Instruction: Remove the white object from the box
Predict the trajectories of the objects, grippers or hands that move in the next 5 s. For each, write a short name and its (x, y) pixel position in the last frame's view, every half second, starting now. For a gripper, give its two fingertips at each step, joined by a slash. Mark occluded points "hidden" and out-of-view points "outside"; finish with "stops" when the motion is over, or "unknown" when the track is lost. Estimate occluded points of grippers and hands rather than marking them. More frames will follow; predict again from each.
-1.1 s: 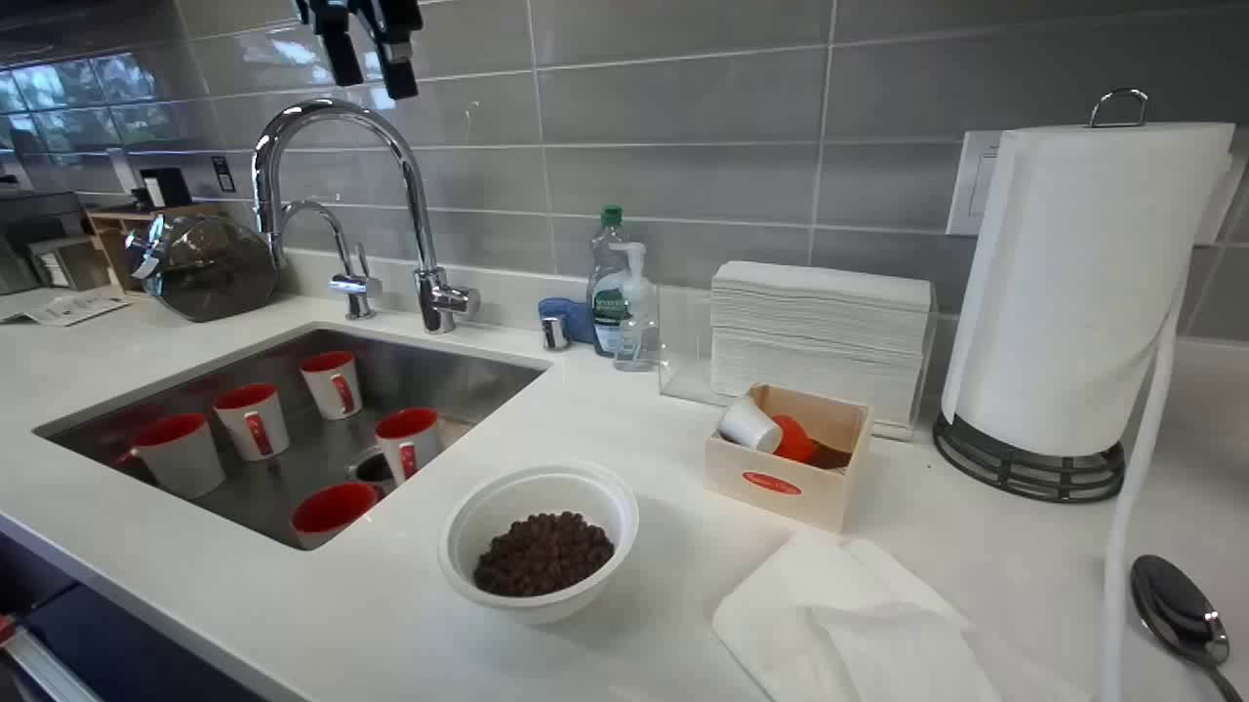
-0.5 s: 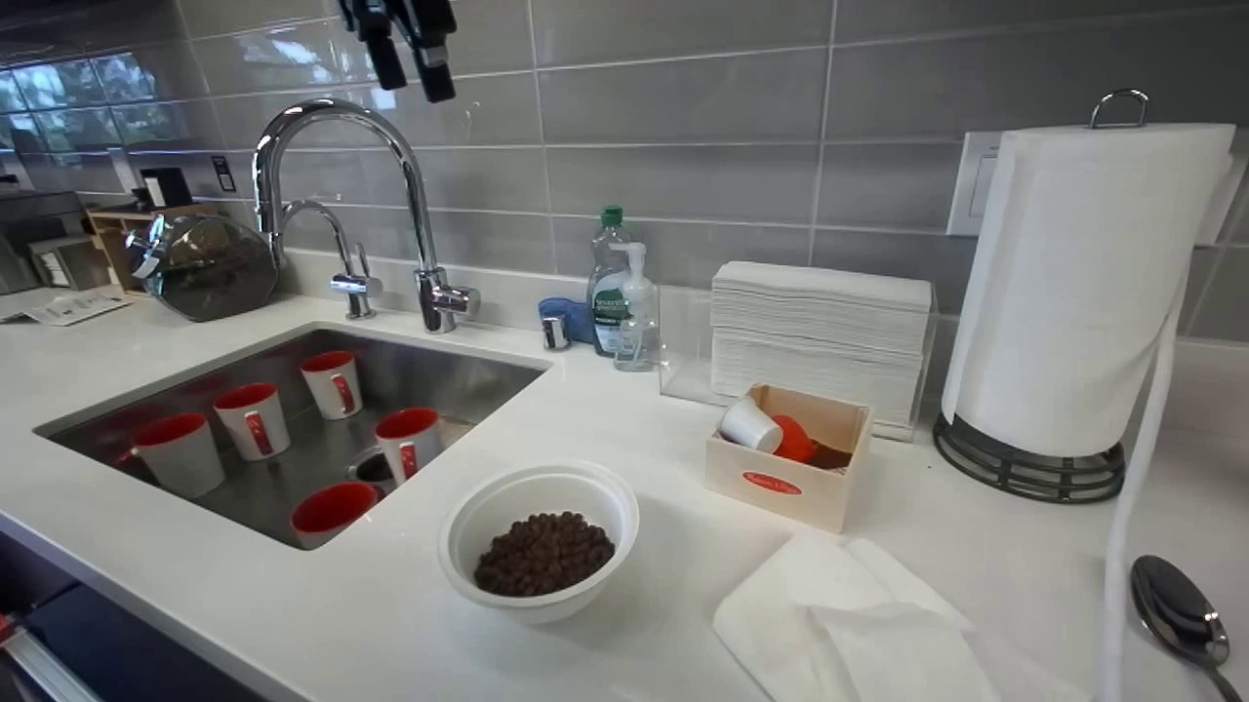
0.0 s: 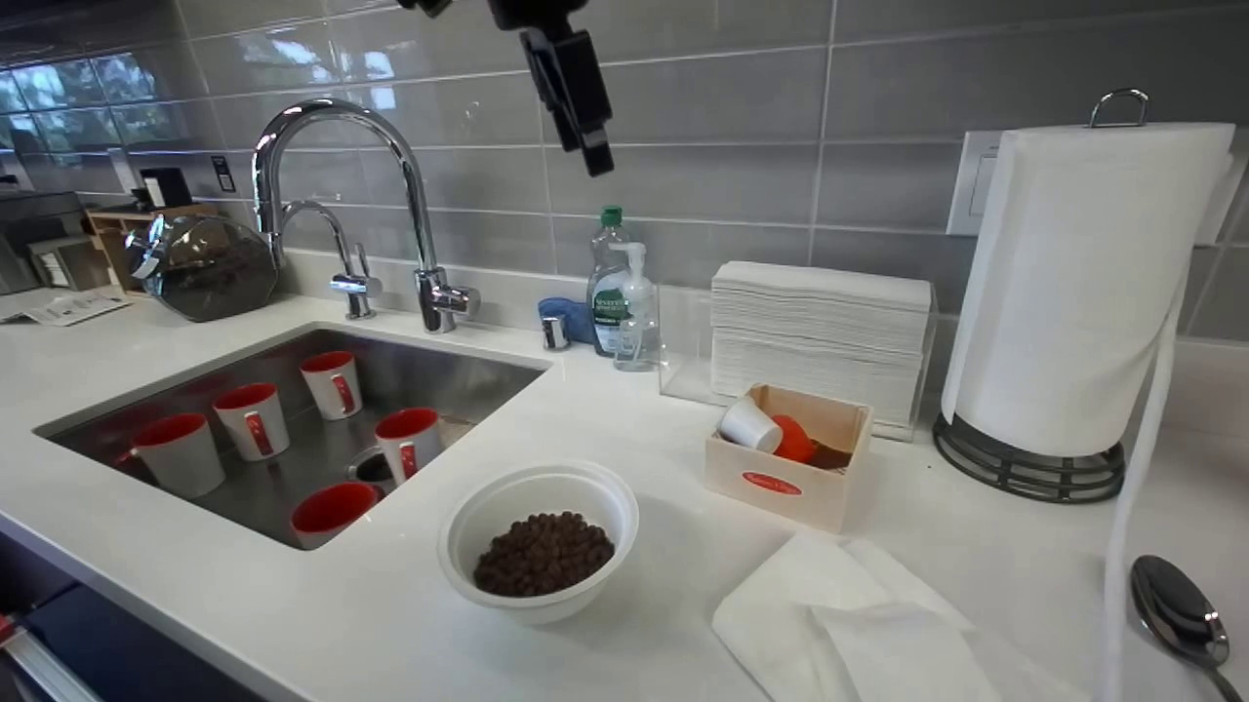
small white cup: (749, 425) (749, 425) (749, 425) (751, 426) (756, 424) (757, 403) (759, 383) (713, 361) (660, 339) (649, 368) (654, 405)
gripper: (608, 175)/(581, 154) (699, 286)/(694, 253) (743, 372)/(759, 331) (760, 435)/(780, 390) (763, 461)/(779, 428) (782, 452)/(789, 433) (778, 420)/(783, 402) (766, 313)/(768, 302) (689, 321)/(693, 313) (675, 373)/(679, 362) (680, 415)/(682, 400)

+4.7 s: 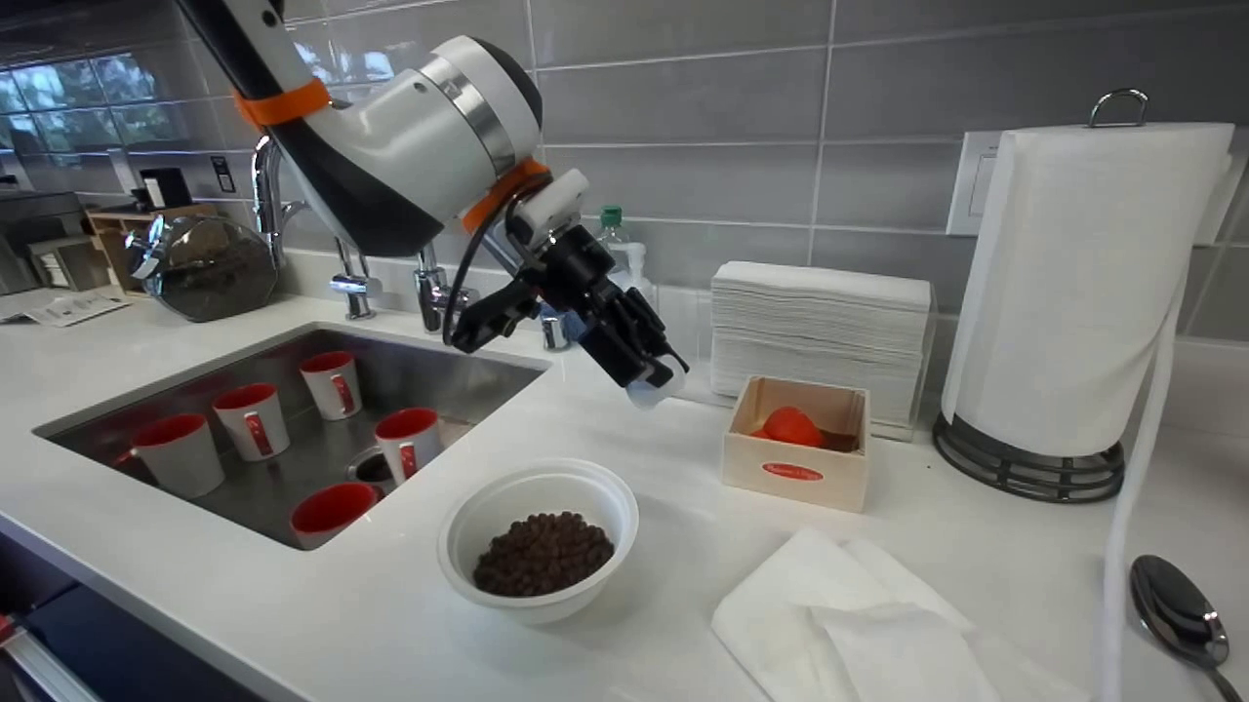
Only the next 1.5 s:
small white cup: (652, 382) (655, 416) (658, 441) (661, 457)
gripper: (679, 389)/(683, 376) (681, 423)/(683, 408) (688, 445)/(687, 430) (691, 446)/(688, 420)

